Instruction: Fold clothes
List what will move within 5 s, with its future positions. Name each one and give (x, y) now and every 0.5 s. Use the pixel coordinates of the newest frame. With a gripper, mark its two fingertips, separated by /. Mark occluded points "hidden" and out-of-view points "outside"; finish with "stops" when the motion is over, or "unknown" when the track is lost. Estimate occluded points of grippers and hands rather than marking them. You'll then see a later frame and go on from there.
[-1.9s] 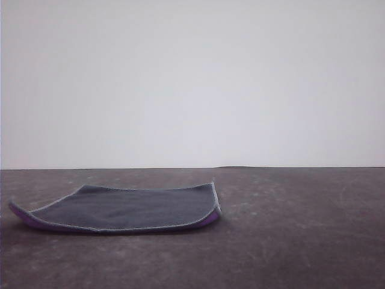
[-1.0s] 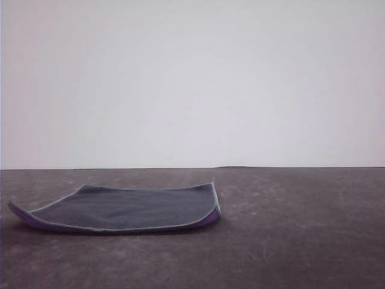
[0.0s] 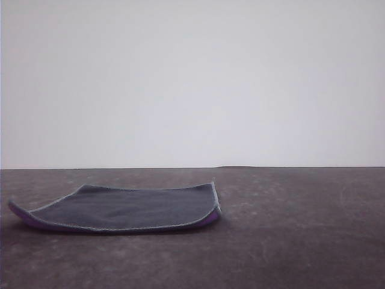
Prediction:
robot's left gripper: outside outside outside (14, 82)/(22, 78) (10, 105)/(32, 94) (51, 169)/(70, 158) (71, 182)/(87, 172) (80, 190)/(95, 179) (82, 191)/(97, 179) (93, 183)/(93, 183) (93, 184)/(93, 184)
robot's right gripper: outside outside (321, 41)/(321, 41) (304, 71)/(309, 75) (286, 78)/(312, 101) (223, 128)/(243, 151) (204, 150)/(223, 170) (189, 167)/(210, 187) (188, 172)/(205, 188) (196, 180)/(196, 180) (194, 176)/(194, 176)

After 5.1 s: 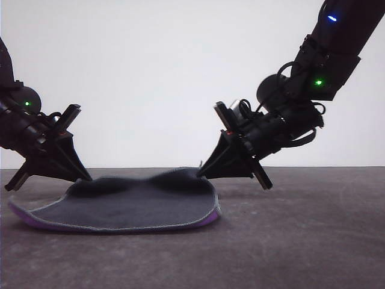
purple and gray cloth: (126, 204) (124, 199) (120, 200) (116, 206) (114, 209) (117, 212) (118, 213) (118, 213) (118, 213) (117, 213) (113, 212)
robot's left gripper: (90, 185)/(90, 185) (72, 192)/(72, 192) (55, 179)/(55, 179) (44, 184)/(51, 176) (36, 187)/(52, 168) (39, 153)/(53, 138) (5, 74)/(21, 65) outside outside stops
robot's right gripper: (196, 178)/(196, 178) (198, 178)/(198, 178) (204, 188)/(204, 188) (205, 189)/(206, 192) (199, 175)/(214, 205) (215, 125)/(231, 147) (276, 26)/(296, 44) (259, 126)/(280, 148) (210, 190)/(231, 216) (193, 185)/(211, 211) (196, 195)/(197, 195)

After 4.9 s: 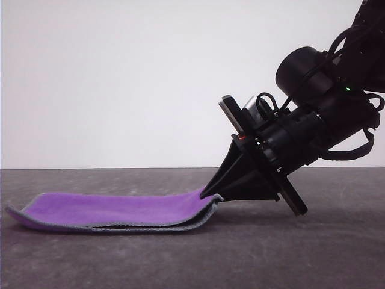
purple and gray cloth: (115, 213) (97, 204) (80, 196) (76, 199) (78, 204) stops
robot's right gripper: (200, 199)/(200, 199) (133, 159)/(133, 159) (43, 167)/(43, 167) (30, 162)/(42, 179) (20, 139)/(33, 162) (147, 114)/(165, 131) (313, 56)/(332, 65) outside outside stops

